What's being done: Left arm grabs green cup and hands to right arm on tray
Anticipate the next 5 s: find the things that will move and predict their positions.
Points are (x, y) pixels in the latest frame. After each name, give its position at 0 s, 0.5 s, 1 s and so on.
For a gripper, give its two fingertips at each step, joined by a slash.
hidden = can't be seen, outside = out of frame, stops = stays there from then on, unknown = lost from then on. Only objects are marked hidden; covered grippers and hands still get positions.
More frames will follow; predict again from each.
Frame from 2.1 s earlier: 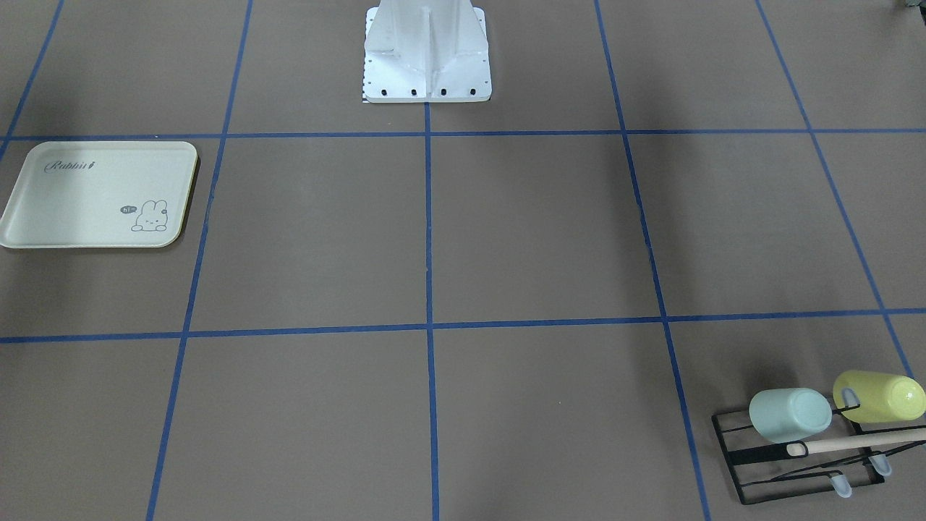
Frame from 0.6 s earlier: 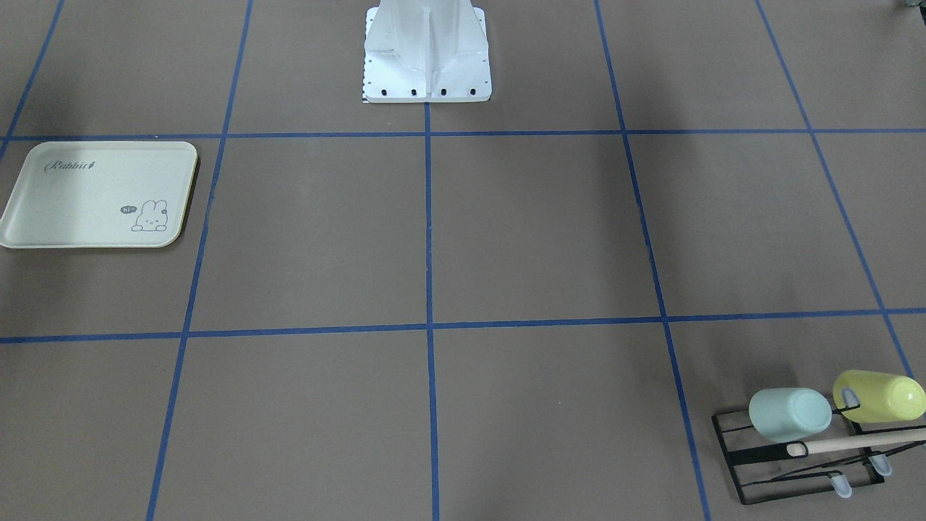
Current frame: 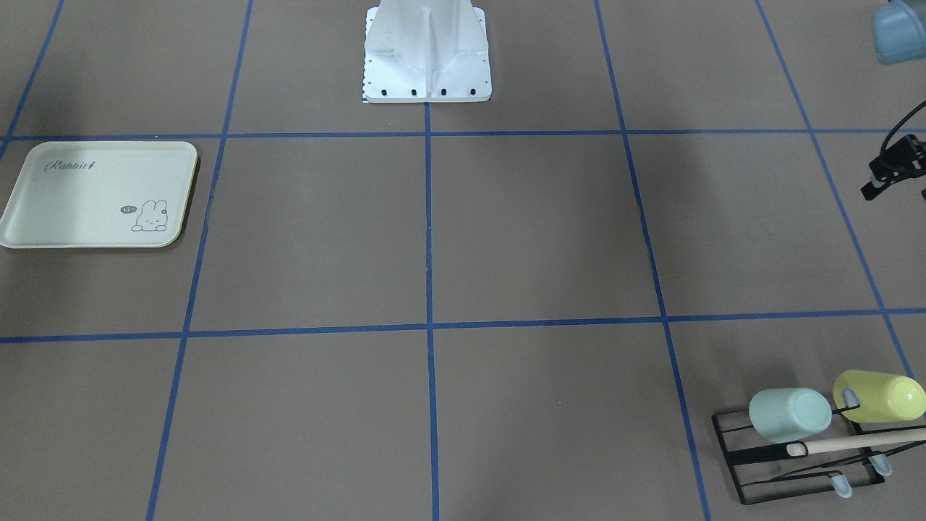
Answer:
pale green cup: (790, 414) (790, 414) (790, 414) (790, 414) (790, 414) (789, 414) (789, 414) (794, 405) (808, 381) (822, 357) (748, 307)
robot's left gripper: (923, 199)/(867, 196) (862, 268)/(803, 267) (835, 329)/(772, 329) (830, 363)/(766, 364) (834, 389)/(770, 391) (831, 398)/(767, 401) (828, 405)/(764, 408) (822, 409)/(768, 411) (852, 416)/(803, 417) (866, 368)/(815, 369) (826, 286)/(775, 290)

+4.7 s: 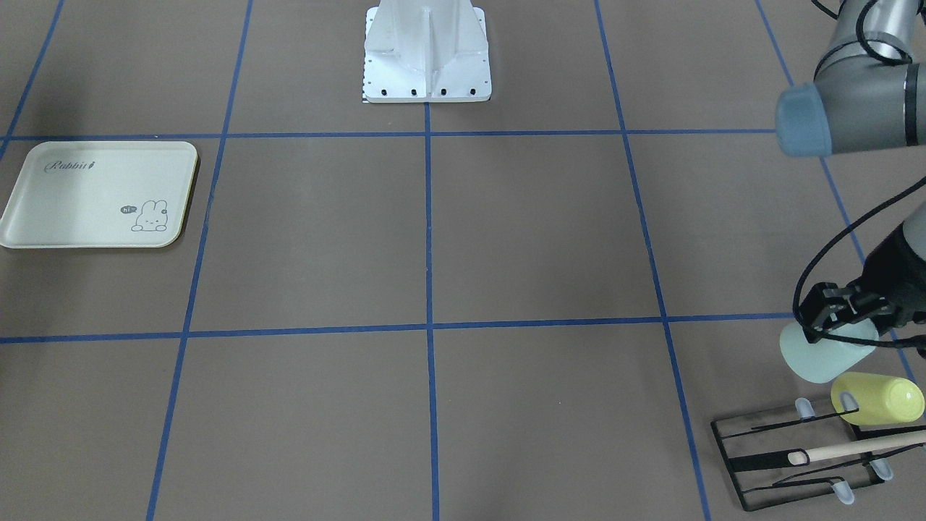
pale green cup: (828, 347) (692, 278) (557, 209) (446, 146) (416, 101) (386, 56) (374, 29) (383, 22) (392, 15) (386, 7) (379, 0)
robot's left gripper: (864, 335)/(812, 337) (750, 248)/(704, 253) (563, 177)/(523, 179) (468, 135)/(435, 134) (426, 97)/(399, 98) (390, 51)/(374, 48) (401, 10)/(395, 9) (410, 5)/(406, 5) outside outside outside
robot's right gripper: outside outside (14, 198)/outside (103, 197)/(53, 226) (197, 172)/(156, 203) (278, 128)/(254, 161) (320, 79)/(308, 118) (329, 45)/(325, 89) (349, 17)/(348, 66) outside/(362, 45) outside/(365, 25)

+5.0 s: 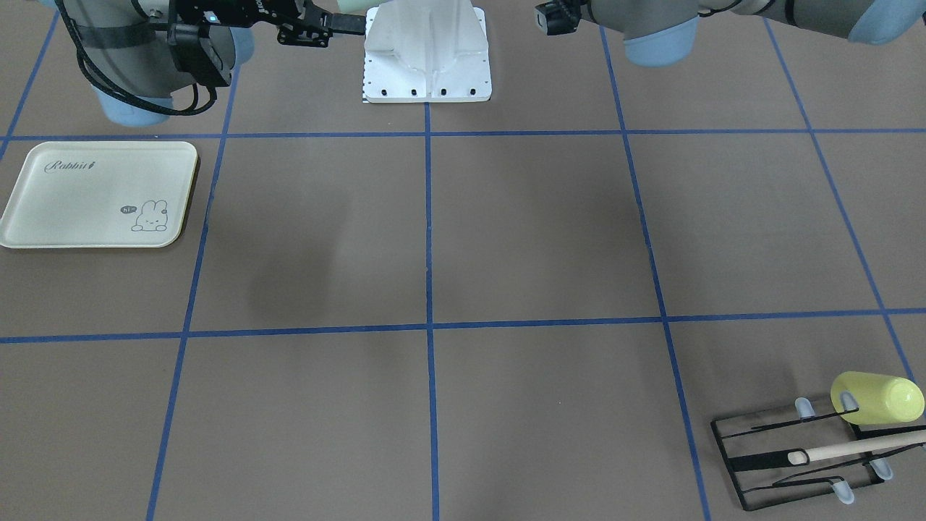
pale green cup: (379, 0) hidden hidden hidden (329, 11) (279, 98) (208, 135) (137, 173) (83, 199) (81, 191) (78, 182)
robot's left gripper: outside outside outside outside outside (500, 79)/(487, 74) (581, 137)/(550, 133) (646, 178)/(602, 181) (667, 183)/(622, 189) (663, 182)/(617, 187) (660, 181)/(614, 186)
robot's right gripper: outside/(365, 25) outside/(365, 11) outside outside (330, 12)/(331, 14) (273, 122)/(273, 124) (186, 208)/(185, 210) (94, 232)/(92, 233) (61, 205)/(59, 205) (53, 193)/(51, 193) (56, 189)/(54, 190)

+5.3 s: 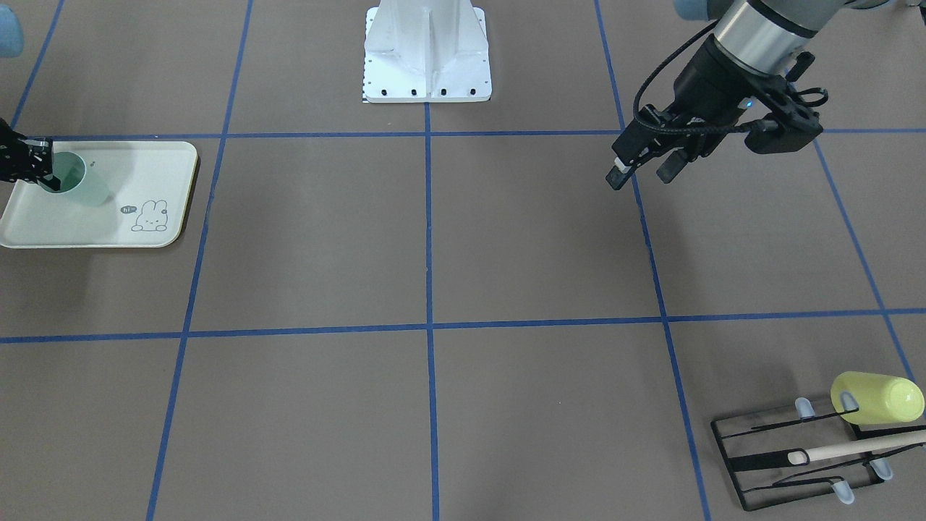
robot's left gripper: (660, 180)/(613, 185) (660, 179)/(613, 183) (703, 171)/(658, 174) (839, 181)/(784, 182) outside/(925, 175) outside outside outside stops
robot's right gripper: (58, 189)/(56, 189) (71, 183)/(45, 190) (44, 163)/outside outside outside outside outside outside outside stops

